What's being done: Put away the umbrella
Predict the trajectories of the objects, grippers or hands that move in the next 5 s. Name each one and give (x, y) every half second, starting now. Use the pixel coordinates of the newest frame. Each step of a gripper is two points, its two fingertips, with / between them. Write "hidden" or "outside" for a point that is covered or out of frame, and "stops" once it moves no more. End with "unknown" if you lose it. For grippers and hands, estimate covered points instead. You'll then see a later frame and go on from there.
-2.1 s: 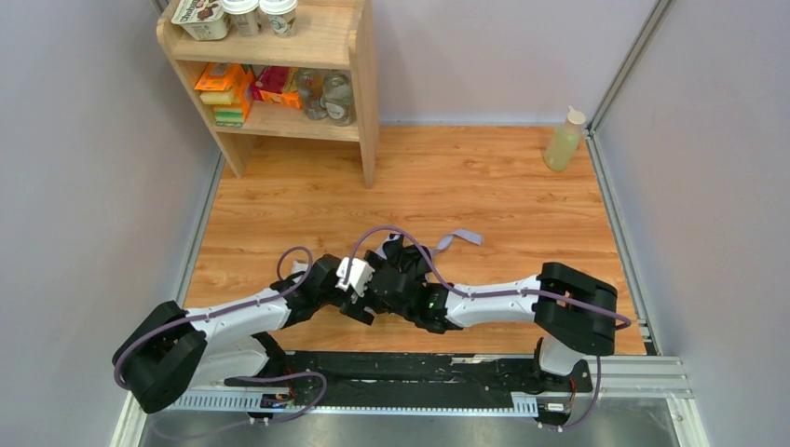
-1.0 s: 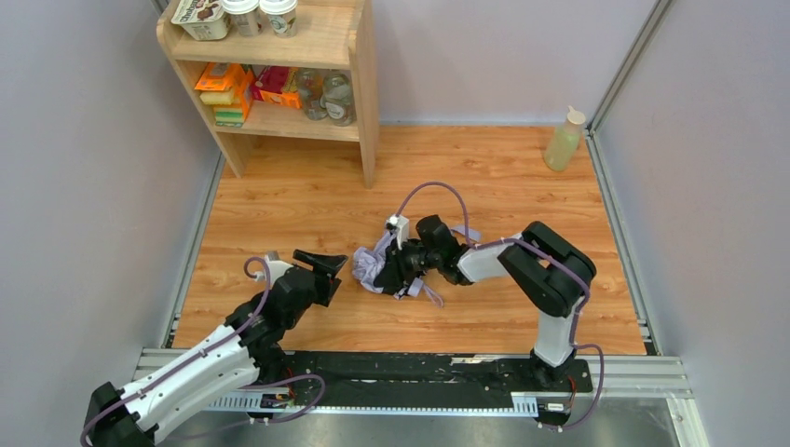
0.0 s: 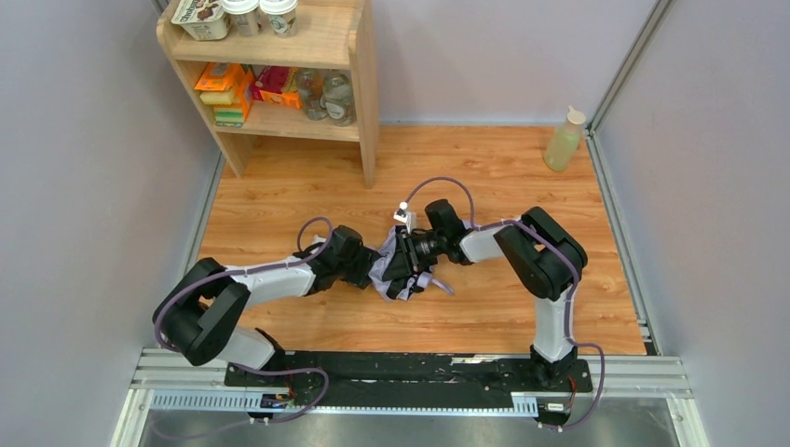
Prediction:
robot's left gripper: (375, 276)/(381, 259) (377, 271)/(378, 270) (374, 276)/(376, 272) (368, 279)/(370, 274) (332, 276)/(342, 253) (353, 272)/(363, 250) (368, 280)/(377, 261) (373, 269)/(373, 269) (373, 273)/(373, 273) (370, 275)/(370, 275) (346, 286)/(357, 263)
robot's right gripper: (382, 278)/(386, 276) (378, 282)/(397, 266) (381, 311)/(397, 278) (388, 293)/(391, 290) (379, 274)/(383, 271) (378, 279)/(380, 278) (379, 281)/(381, 281) (376, 284)/(396, 271) (374, 304)/(393, 271) (387, 289)/(390, 285) (381, 287)/(385, 284)

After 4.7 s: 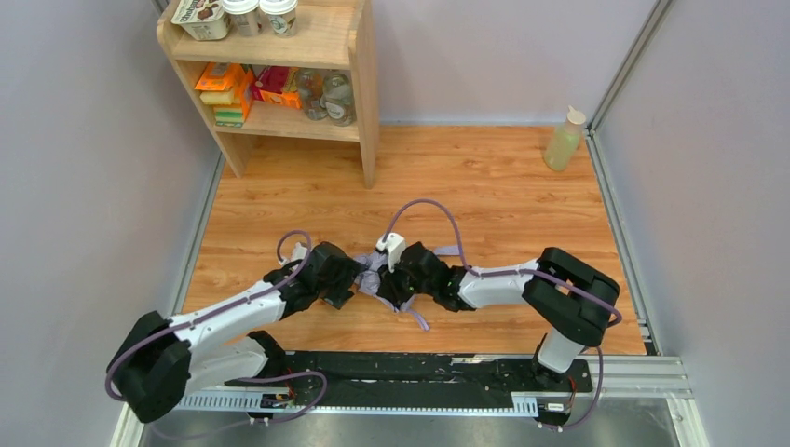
robot's left gripper: (352, 290)/(364, 267) (353, 287)/(366, 265) (365, 280)/(373, 265) (368, 273)/(368, 273) (367, 280)/(367, 280) (368, 282)/(368, 282) (352, 293)/(359, 274) (346, 288)/(356, 265) (350, 287)/(361, 264) (357, 273)/(358, 272) (356, 289)/(358, 282)
robot's right gripper: (380, 291)/(385, 286) (378, 289)/(381, 287) (379, 287)/(382, 286) (370, 292)/(391, 278) (367, 295)/(390, 268) (379, 306)/(400, 281) (375, 297)/(382, 289) (369, 292)/(374, 285) (369, 291)/(373, 286) (368, 292)/(372, 289) (375, 291)/(394, 270)

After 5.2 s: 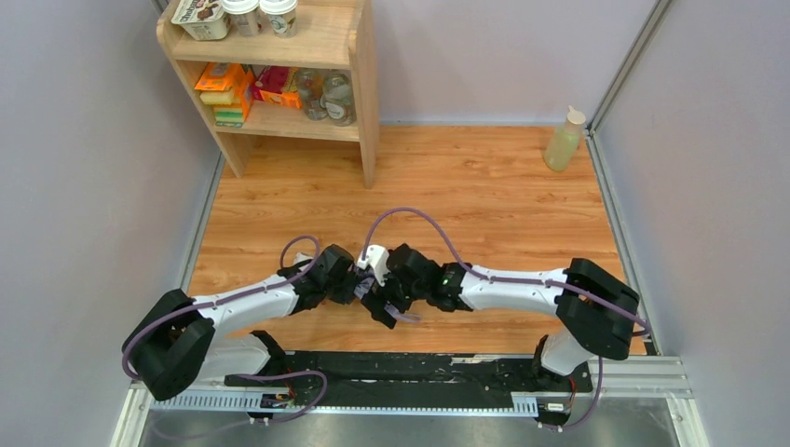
robot's left gripper: (359, 290)/(362, 282) (360, 292)/(363, 284) (350, 296)/(360, 272) (351, 292)/(363, 270) (362, 282)/(369, 270) (361, 282)/(365, 273) (360, 285)/(364, 275) (360, 285)/(364, 276) (354, 297)/(364, 276) (363, 283)/(366, 277) (348, 264)/(352, 257)
robot's right gripper: (373, 315)/(390, 284) (373, 304)/(383, 286) (375, 298)/(381, 291) (377, 295)/(381, 292) (378, 295)/(381, 294) (370, 292)/(387, 285) (368, 310)/(387, 281) (374, 294)/(378, 289) (373, 301)/(378, 296) (370, 300)/(375, 299) (370, 280)/(386, 275)

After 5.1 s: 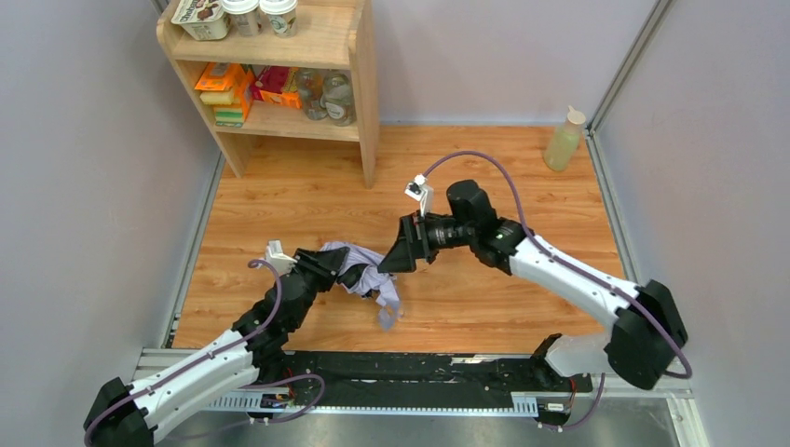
lavender folding umbrella: (359, 272) (357, 247) (357, 230) (359, 216) (362, 200) (372, 193) (387, 198) (392, 198) (394, 196) (391, 189) (383, 183)
robot's left gripper: (343, 253)/(346, 247) (339, 225)/(342, 222) (339, 213)/(342, 210) (336, 195)/(337, 193) (333, 175)/(339, 175) (359, 169)/(370, 174) (374, 178)/(381, 180) (373, 180)/(376, 182) (379, 178)/(380, 178) (368, 171)/(367, 171) (361, 168)/(359, 168)
robot's right gripper: (378, 269)/(392, 259) (397, 281)/(410, 269) (386, 286)/(399, 274) (395, 298)/(411, 275) (393, 273)/(393, 273) (392, 227)/(392, 227) (363, 258)/(364, 257) (363, 285)/(368, 269) (406, 263)/(430, 229) (462, 216)/(484, 232) (401, 235)/(402, 273)

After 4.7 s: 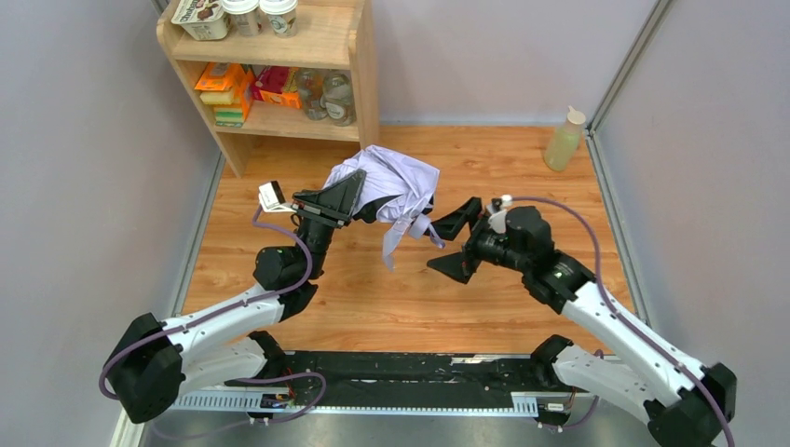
lavender folding umbrella: (386, 186) (382, 180) (385, 175) (387, 174) (396, 171) (399, 170) (399, 172) (399, 174) (400, 176) (402, 178) (401, 189)
robot's left gripper: (363, 169)/(362, 169) (358, 164)/(356, 165) (362, 157)/(359, 157) (366, 156)/(364, 156) (375, 152)/(374, 151) (376, 152)/(374, 151) (377, 153)/(373, 151) (378, 156)/(374, 155) stops
robot's right gripper: (419, 229)/(427, 261) (387, 242)/(387, 281) (374, 235)/(372, 270) (385, 230)/(380, 263) (380, 239)/(378, 249) (379, 223)/(373, 248) (377, 227)/(374, 238) (376, 224)/(374, 231) (376, 219)/(371, 231) (377, 213)/(371, 226) (377, 210)/(377, 210)

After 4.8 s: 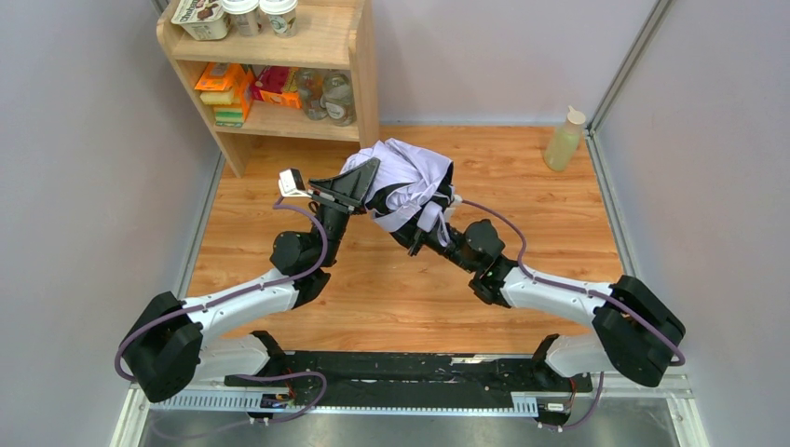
lavender folding umbrella: (402, 180) (399, 208) (395, 236) (394, 255) (389, 280) (377, 313) (371, 317) (372, 306) stops
robot's left gripper: (381, 160)/(377, 158) (385, 178)/(379, 174) (368, 218)/(365, 212) (378, 239)/(378, 231) (378, 260)/(384, 251) (361, 297)/(369, 289) (359, 307)/(365, 298) (360, 287)/(367, 279) (358, 285)/(365, 276) (357, 284)/(364, 276) (359, 291)/(365, 283)
robot's right gripper: (377, 212)/(376, 213) (404, 193)/(404, 193) (427, 196)/(427, 196) (401, 225)/(401, 225) (379, 267)/(379, 267) (371, 300)/(371, 300) (366, 318)/(366, 318) (366, 306)/(366, 306) (368, 305)/(368, 305) (373, 305)/(373, 305) (365, 303)/(365, 303)

